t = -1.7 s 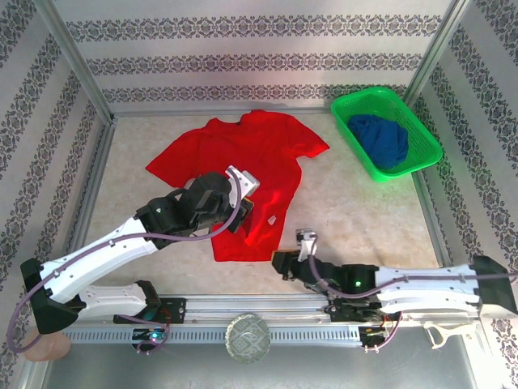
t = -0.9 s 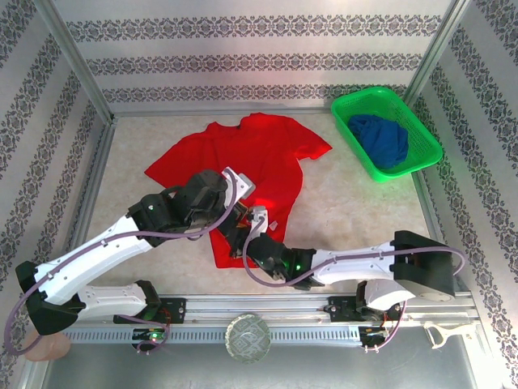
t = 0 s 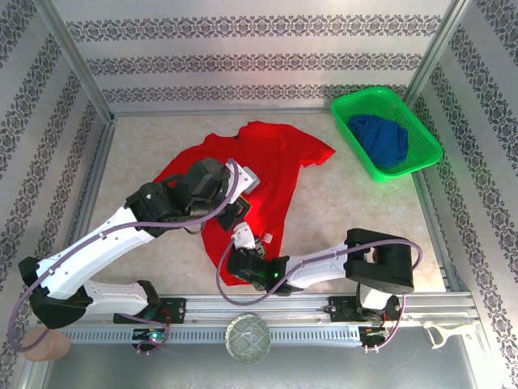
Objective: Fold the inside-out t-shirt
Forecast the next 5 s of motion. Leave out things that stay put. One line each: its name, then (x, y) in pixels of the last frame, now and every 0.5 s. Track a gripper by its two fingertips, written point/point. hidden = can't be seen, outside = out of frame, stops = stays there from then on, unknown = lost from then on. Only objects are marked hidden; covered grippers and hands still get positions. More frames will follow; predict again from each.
red t-shirt: (243, 190) (242, 192) (242, 194) (243, 197) (247, 202) (249, 201) (248, 197) (248, 195) (248, 193) (248, 189) (250, 188)
robot's left gripper: (249, 205)/(249, 205) (246, 209)/(246, 209) (248, 200)/(248, 200) (248, 200)/(248, 200) (247, 198)/(248, 198) (242, 160)/(243, 161) (241, 162)/(241, 162) (240, 167)/(240, 167) (243, 159)/(243, 159) (239, 162)/(239, 162) (240, 167)/(240, 167)
robot's right gripper: (235, 236)/(235, 236) (237, 238)/(238, 238) (258, 237)/(258, 237) (254, 245)/(265, 241) (270, 242)/(294, 236) (319, 212)/(332, 213) (258, 214)/(259, 214) (235, 193)/(236, 193) (229, 213)/(229, 212) (250, 202)/(251, 202) (246, 198)/(246, 198)

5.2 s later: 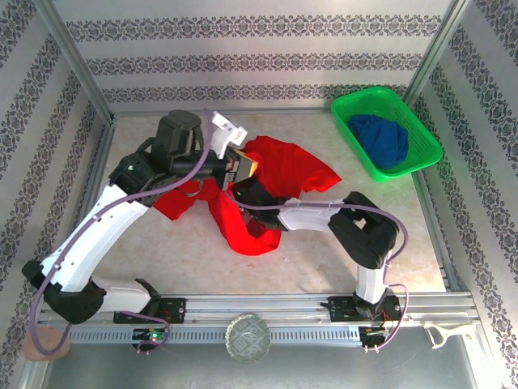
red t-shirt: (251, 187) (266, 182) (276, 189) (275, 186) (275, 186) (270, 189) (247, 181) (244, 182) (246, 152) (247, 157) (255, 153)
robot's left gripper: (256, 165)/(256, 165) (290, 172)/(290, 172) (262, 184)/(262, 184) (286, 198)/(286, 198) (257, 168)/(257, 168) (236, 169)/(236, 169) (184, 136)/(184, 136) (191, 138)/(192, 138) (192, 153)/(206, 141) (204, 145)/(223, 138) (212, 179)/(233, 172)
robot's right gripper: (238, 192)/(238, 192) (250, 185)/(265, 190) (267, 177)/(291, 186) (275, 178)/(299, 187) (274, 186)/(297, 188) (283, 196)/(283, 196) (271, 197)/(271, 197) (244, 183)/(244, 183) (241, 111)/(242, 112) (242, 138)/(243, 138) (246, 87)/(247, 87)

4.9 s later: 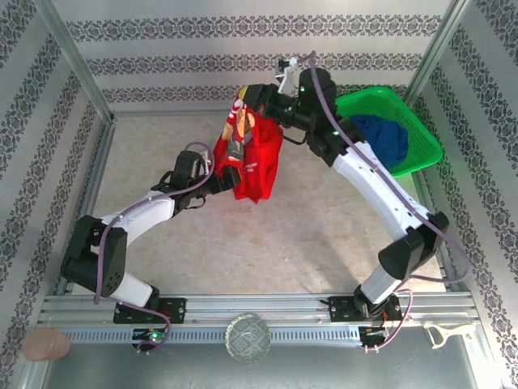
red t-shirt: (249, 152) (278, 159) (269, 169) (271, 173) (281, 193) (272, 173) (267, 186) (268, 189) stops
robot's left gripper: (216, 183)/(238, 176) (203, 153)/(223, 149) (215, 159)/(235, 156) (252, 159)/(256, 158) (209, 106)/(213, 104) (219, 146)/(230, 143) (197, 141)/(212, 138) (208, 174)/(225, 173) (183, 183)/(201, 175) (187, 184)/(205, 177) (188, 184)/(206, 177)
robot's right gripper: (242, 93)/(242, 93) (274, 92)/(274, 92) (263, 100)/(264, 100) (267, 95)/(267, 95) (289, 141)/(289, 141) (266, 85)/(266, 85) (288, 225)/(302, 229) (273, 188)/(292, 190) (243, 183)/(261, 178) (255, 156)/(257, 155) (242, 165)/(259, 161)

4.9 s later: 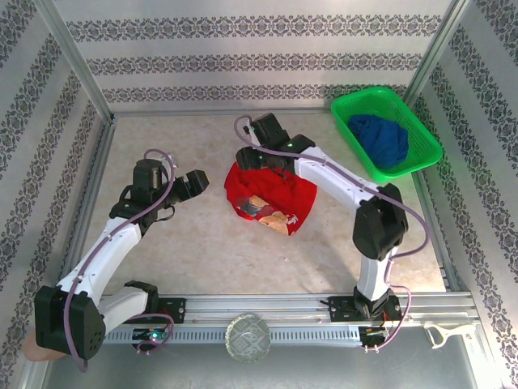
red t-shirt: (271, 191) (271, 191) (269, 190) (266, 189) (266, 190) (266, 189) (266, 188) (252, 178) (223, 169) (222, 174) (226, 176)
robot's left gripper: (189, 185)/(207, 178) (188, 181)/(205, 175) (190, 180)/(208, 175) (214, 171)/(232, 172) (214, 183)/(235, 187) (221, 174)/(241, 179) (238, 168)/(257, 176) (229, 138)/(229, 138) (230, 130)/(230, 130) (233, 142)/(233, 142) (234, 136)/(234, 136)
robot's right gripper: (243, 160)/(257, 156) (244, 167)/(252, 165) (262, 131)/(262, 131) (275, 133)/(275, 133) (274, 131)/(275, 131) (274, 130)/(274, 130) (276, 130)/(276, 130) (294, 134)/(294, 134) (264, 162)/(284, 161) (233, 168)/(253, 165) (229, 152)/(242, 153)

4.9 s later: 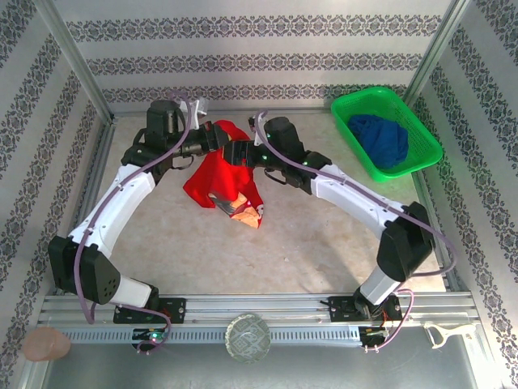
red t-shirt: (225, 175) (230, 179) (236, 183) (241, 186) (242, 187) (244, 184) (246, 184) (247, 195) (255, 202) stops
robot's left gripper: (232, 135)/(232, 135) (238, 140)/(238, 140) (205, 140)/(207, 139) (199, 153)/(211, 149) (225, 165)/(237, 162) (240, 128)/(240, 128) (239, 142)/(239, 142) (269, 194)/(272, 194) (252, 175)/(266, 176) (268, 204)/(285, 214) (271, 198)/(271, 198)
robot's right gripper: (226, 149)/(242, 149) (231, 148)/(239, 149) (238, 148)/(238, 148) (251, 150)/(251, 150) (250, 149)/(251, 149) (268, 156)/(277, 162) (274, 153)/(288, 165) (279, 170)/(294, 184) (290, 194)/(309, 205) (316, 206)/(333, 219) (310, 206)/(325, 218)

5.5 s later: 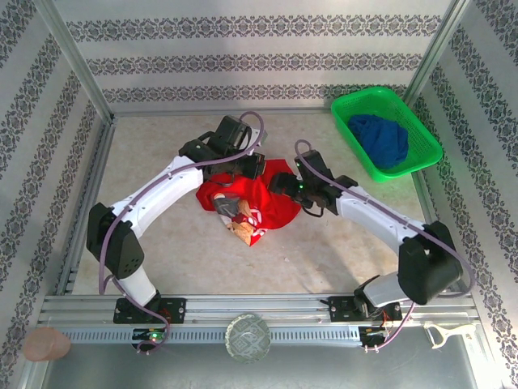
red t-shirt: (249, 199) (245, 195) (241, 192) (237, 189) (239, 188) (240, 187) (240, 187) (241, 186) (242, 181) (242, 174) (242, 174)
robot's left gripper: (262, 168)/(262, 168) (265, 173)/(265, 173) (254, 167)/(255, 167) (223, 156)/(223, 156) (226, 168)/(238, 164) (233, 148)/(245, 145) (241, 151)/(256, 153) (249, 159)/(261, 160) (246, 138)/(246, 138) (249, 128)/(249, 128) (249, 130)/(249, 130)
robot's right gripper: (273, 186)/(292, 195) (267, 184)/(287, 191) (259, 172)/(269, 176) (254, 156)/(254, 156) (252, 143)/(252, 143) (257, 144)/(257, 144) (258, 144)/(258, 144) (258, 145)/(258, 145) (277, 147)/(277, 147) (284, 148)/(297, 155) (257, 143)/(275, 144)

